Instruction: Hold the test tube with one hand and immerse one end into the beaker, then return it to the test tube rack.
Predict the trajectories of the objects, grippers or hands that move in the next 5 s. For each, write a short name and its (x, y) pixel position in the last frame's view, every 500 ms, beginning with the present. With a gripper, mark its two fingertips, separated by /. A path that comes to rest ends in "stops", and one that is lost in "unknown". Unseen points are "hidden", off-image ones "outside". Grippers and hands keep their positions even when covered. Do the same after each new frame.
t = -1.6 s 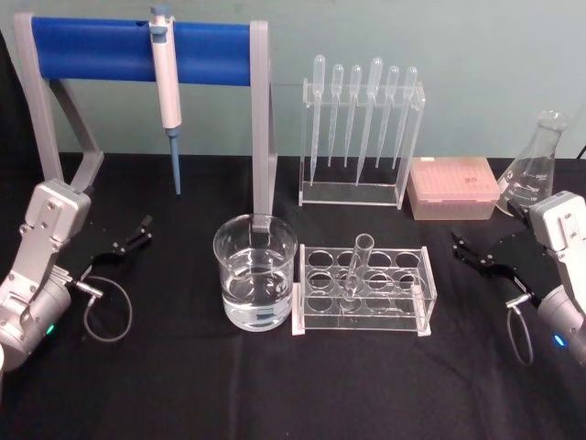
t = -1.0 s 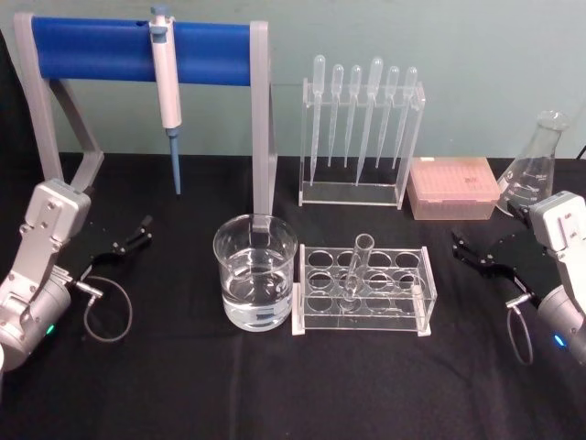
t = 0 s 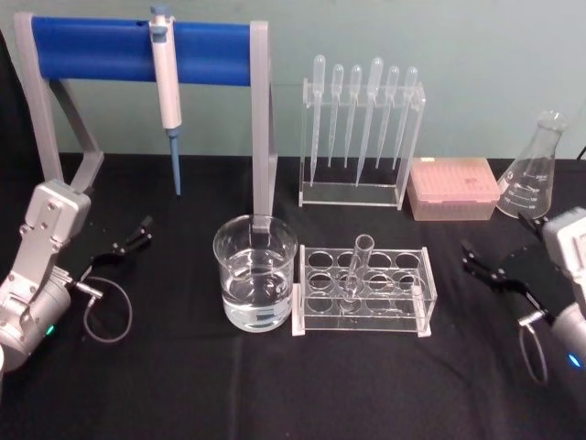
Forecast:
glass test tube: (356, 273) (356, 273) (356, 273) (356, 273) (361, 262) (366, 251) (374, 231) (374, 214) (373, 206) stops
robot's right gripper: (464, 245)/(517, 216) (417, 299)/(464, 252) (345, 294)/(387, 239) (328, 286)/(368, 237) (339, 272)/(359, 249) (349, 255)/(360, 243) (373, 211)/(385, 201) (369, 192)/(381, 182) (368, 184)/(379, 174) stops

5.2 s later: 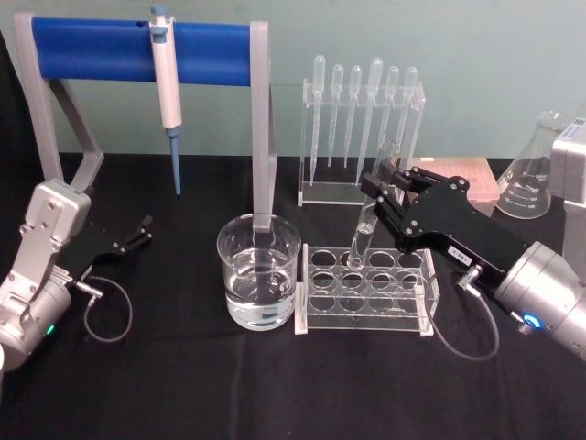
glass test tube: (372, 205) (372, 205) (372, 205) (365, 202) (321, 181) (278, 181) (263, 209) (262, 236) (262, 245) stops
robot's right gripper: (367, 185)/(379, 175) (367, 185)/(379, 175) (367, 185)/(379, 175) (367, 185)/(379, 175) (313, 158)/(325, 147) (257, 153)/(269, 141) (252, 194)/(262, 183) (249, 223)/(260, 213) (251, 231)/(261, 221) stops

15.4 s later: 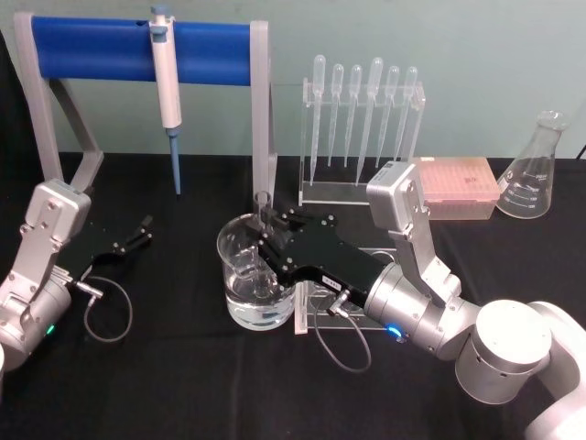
glass test tube: (262, 246) (262, 246) (262, 246) (262, 246) (260, 243) (258, 239) (257, 225) (275, 176) (342, 165) (367, 198) (365, 219)
robot's right gripper: (252, 230)/(262, 220) (252, 230)/(262, 220) (252, 230)/(262, 220) (252, 230)/(262, 220) (252, 230)/(262, 220) (252, 230)/(262, 220) (243, 208)/(253, 196) (255, 148)/(267, 136) (343, 144)/(355, 133) (360, 178)/(372, 168) (358, 200)/(369, 191)

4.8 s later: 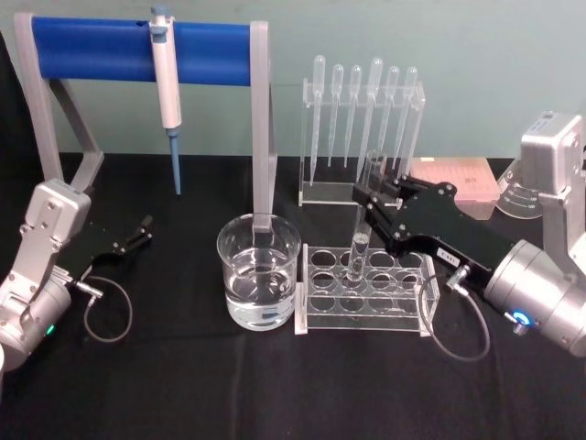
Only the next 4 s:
glass test tube: (365, 216) (365, 222) (362, 236) (357, 249) (352, 263) (353, 256) stops
robot's right gripper: (358, 194)/(369, 185) (357, 202)/(369, 193) (353, 218)/(364, 209) (347, 240)/(358, 230) (345, 249)/(365, 231) (381, 296)/(426, 260) (463, 266)/(519, 237) (467, 250)/(521, 219) (460, 243)/(514, 211)

